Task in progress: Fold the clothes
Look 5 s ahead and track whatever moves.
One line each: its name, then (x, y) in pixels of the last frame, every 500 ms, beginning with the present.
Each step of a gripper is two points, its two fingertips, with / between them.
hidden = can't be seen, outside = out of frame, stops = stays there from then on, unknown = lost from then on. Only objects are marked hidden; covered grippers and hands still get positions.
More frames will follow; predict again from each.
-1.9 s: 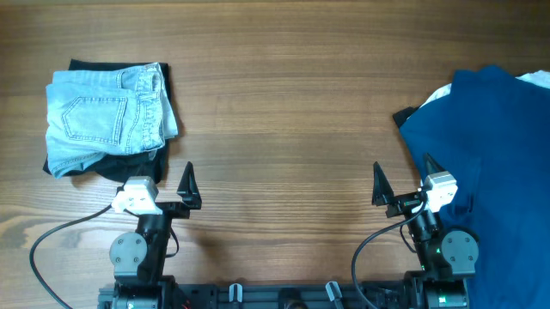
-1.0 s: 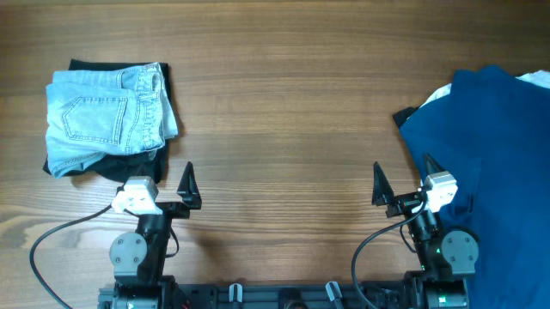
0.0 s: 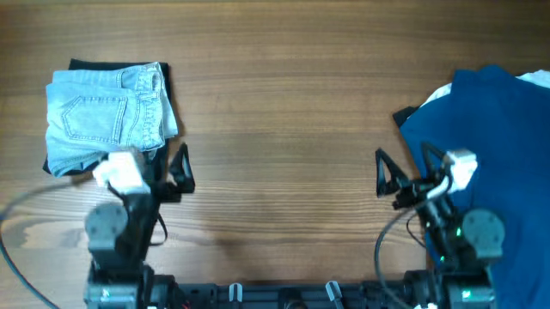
blue t-shirt: (488, 185) (488, 185) (486, 185) (478, 185) (470, 185) (428, 185) (378, 185) (348, 178) (317, 171) (309, 170) (308, 170)
folded light blue jeans: (107, 116) (107, 116) (107, 116) (107, 116) (107, 116) (107, 116) (107, 116) (107, 116) (107, 116) (102, 117) (96, 118)
robot's left gripper: (134, 146)/(181, 143) (143, 105)/(188, 97) (153, 106)/(197, 99) (153, 106)/(197, 99) (153, 106)/(197, 99) (155, 102)/(198, 95) (251, 95)/(284, 106) (280, 109)/(293, 115) (205, 97)/(205, 97) (151, 88)/(171, 83) (235, 87)/(254, 93)
robot's right gripper: (378, 149)/(419, 143) (364, 97)/(403, 104) (425, 125)/(454, 150) (439, 140)/(439, 140) (461, 67)/(461, 67) (284, 115)/(314, 109) (364, 97)/(395, 105) (364, 109)/(396, 118) (376, 113)/(407, 123) (400, 109)/(421, 122) (419, 128)/(419, 129)

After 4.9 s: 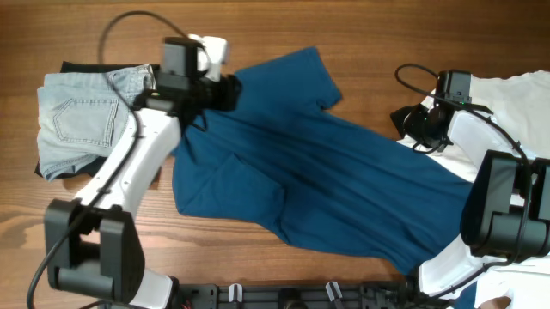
blue t-shirt: (308, 170) (308, 170) (309, 171) (305, 168) (287, 154) (293, 150) (315, 136) (315, 136) (311, 135) stops
folded light blue jeans: (96, 118) (96, 118) (96, 118) (94, 119) (84, 123) stops
folded black garment: (103, 123) (103, 123) (103, 123) (101, 123) (94, 125) stops
white garment: (492, 176) (498, 184) (504, 191) (508, 197) stops
loose black garment: (455, 150) (475, 149) (495, 147) (511, 146) hidden hidden (511, 146) hidden hidden hidden hidden
robot's left gripper: (223, 82)/(243, 87) (242, 93)/(260, 101) (254, 90)/(274, 99) (235, 82)/(235, 82) (164, 59)/(173, 56) (161, 45)/(175, 42) (180, 44)/(204, 45) (214, 54)/(223, 56) (185, 54)/(188, 54) (154, 54)/(170, 50) (181, 110)/(192, 108)
robot's right gripper: (415, 128)/(419, 131) (507, 144)/(508, 145) (511, 64)/(526, 79) (435, 83)/(453, 96) (411, 116)/(433, 128) (425, 92)/(426, 92) (450, 22)/(484, 44) (396, 48)/(425, 63) (365, 67)/(396, 76) (376, 69)/(413, 82) (376, 71)/(414, 85)

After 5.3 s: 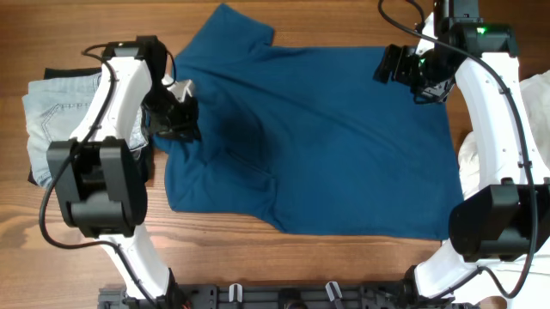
blue t-shirt: (309, 134) (309, 134) (307, 136) (302, 139) (302, 139) (305, 132) (308, 124) stops
robot's left gripper: (195, 141)/(200, 140) (190, 179)/(209, 175) (177, 202)/(177, 201) (144, 206)/(150, 200) (168, 153)/(185, 147) (187, 148)/(205, 144) (187, 147)/(207, 143) (186, 150)/(207, 146) (210, 150)/(228, 149) (214, 158)/(228, 159) (218, 154)/(218, 154)
robot's right gripper: (376, 76)/(414, 91) (376, 99)/(414, 116) (376, 99)/(414, 116) (384, 81)/(421, 98) (436, 69)/(463, 87) (419, 53)/(429, 57) (441, 1)/(451, 7) (443, 14)/(469, 37) (430, 57)/(461, 82) (432, 63)/(465, 87) (435, 66)/(469, 91)

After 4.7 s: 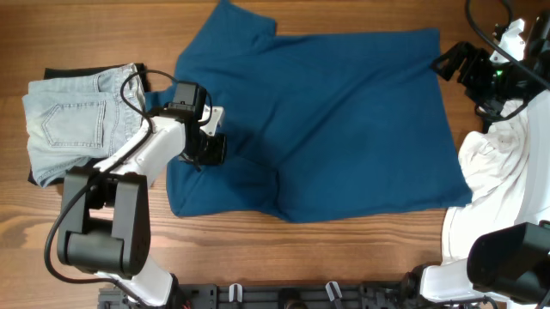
blue t-shirt: (309, 121) (309, 121) (309, 120) (309, 119) (307, 111) (305, 102) (305, 99) (305, 100) (306, 101) stops
robot's left gripper: (218, 157)/(221, 158) (216, 157)/(216, 157) (204, 147)/(205, 147) (204, 146)/(205, 146) (194, 139)/(194, 139) (187, 104)/(187, 104) (182, 86)/(189, 87) (164, 124)/(194, 125) (181, 157)/(207, 157) (165, 164)/(193, 161) (180, 179)/(181, 179)
robot's right gripper: (433, 65)/(467, 89) (434, 82)/(469, 108) (455, 165)/(476, 193) (453, 189)/(458, 196) (475, 157)/(475, 157) (467, 116)/(468, 117) (466, 103)/(473, 118) (445, 133)/(465, 164) (448, 148)/(449, 151) (460, 154)/(475, 178) (458, 152)/(475, 178)

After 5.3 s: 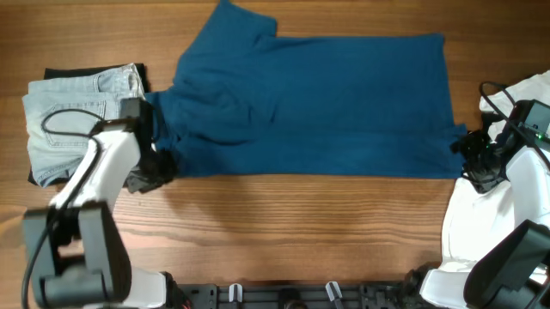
blue t-shirt: (306, 104) (303, 106) (295, 113) (294, 114) (296, 116) (306, 121) stops
robot's left gripper: (157, 187)/(166, 184) (169, 178)/(182, 171) (138, 197)/(153, 189) (144, 155)/(165, 143) (149, 152)/(172, 141) (172, 130)/(199, 124) (234, 116)/(255, 120) (235, 116)/(252, 120) (246, 114)/(246, 114) (250, 112)/(273, 120) (182, 132)/(209, 128)
robot's right gripper: (456, 150)/(472, 176) (456, 147)/(471, 174) (455, 147)/(471, 174) (443, 155)/(461, 184) (444, 175)/(444, 175) (461, 169)/(476, 195) (437, 126)/(451, 145) (437, 127)/(451, 146) (437, 127)/(451, 146) (438, 127)/(452, 146) (428, 151)/(450, 177)

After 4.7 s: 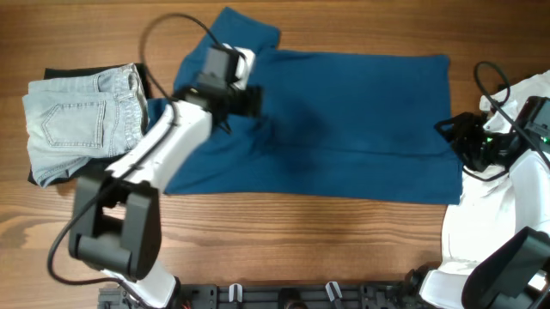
blue t-shirt: (306, 121) (306, 121) (306, 121) (304, 124) (301, 132) (302, 137) stops
robot's left gripper: (229, 89)/(258, 95) (165, 162)/(190, 153) (160, 193)/(176, 182) (160, 192)/(160, 192) (158, 201)/(159, 200) (133, 152)/(153, 139) (204, 43)/(226, 42) (214, 39)/(238, 42) (231, 53)/(231, 53) (213, 51)/(213, 51) (211, 61)/(211, 61)
robot's right gripper: (438, 126)/(451, 143) (439, 163)/(458, 193) (442, 164)/(460, 195) (437, 182)/(451, 208) (455, 204)/(457, 206) (474, 110)/(490, 133) (426, 83)/(445, 104) (424, 97)/(444, 117) (436, 77)/(457, 94) (438, 71)/(458, 86) (438, 68)/(452, 79)

